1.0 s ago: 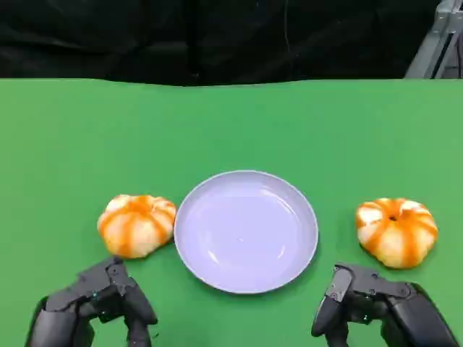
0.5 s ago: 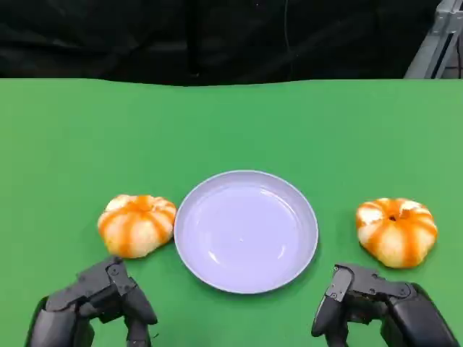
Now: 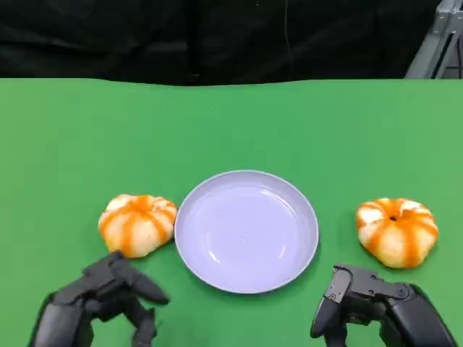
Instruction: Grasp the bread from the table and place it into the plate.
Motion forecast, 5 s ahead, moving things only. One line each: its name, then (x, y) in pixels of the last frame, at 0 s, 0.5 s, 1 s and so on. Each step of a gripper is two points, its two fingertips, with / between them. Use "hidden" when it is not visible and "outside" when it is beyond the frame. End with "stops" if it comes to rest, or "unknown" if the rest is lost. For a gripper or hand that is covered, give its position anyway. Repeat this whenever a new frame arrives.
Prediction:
orange-striped bread bun: (137, 226) (137, 226) (137, 226) (134, 226) (133, 225) (124, 212) (184, 190) (246, 197) (247, 232) stops
left gripper: (150, 312)/(167, 301) (154, 283)/(161, 204) (150, 265)/(158, 200) (147, 256)/(158, 205) (147, 250)/(157, 213) (135, 236)/(144, 200) (195, 214)/(202, 180) (257, 220)/(264, 187) (250, 235)/(262, 174) (228, 230)/(256, 178) (200, 214)/(221, 178)
right gripper: (336, 346)/(314, 335) (333, 346)/(310, 336) (331, 346)/(309, 339) (329, 346)/(308, 342) (327, 346)/(304, 346) stops

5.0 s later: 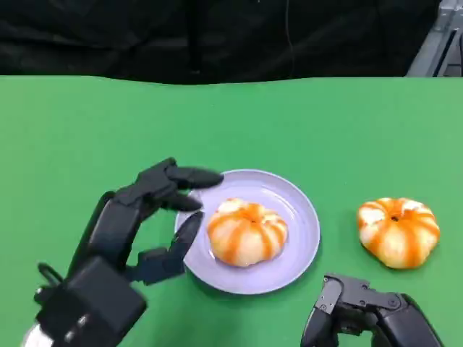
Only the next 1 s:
left gripper: (200, 214)/(221, 178) (129, 317)/(151, 297) (132, 338)/(149, 325)
right gripper: (327, 346)/(304, 346) (328, 346)/(306, 346) (339, 346)/(318, 343)

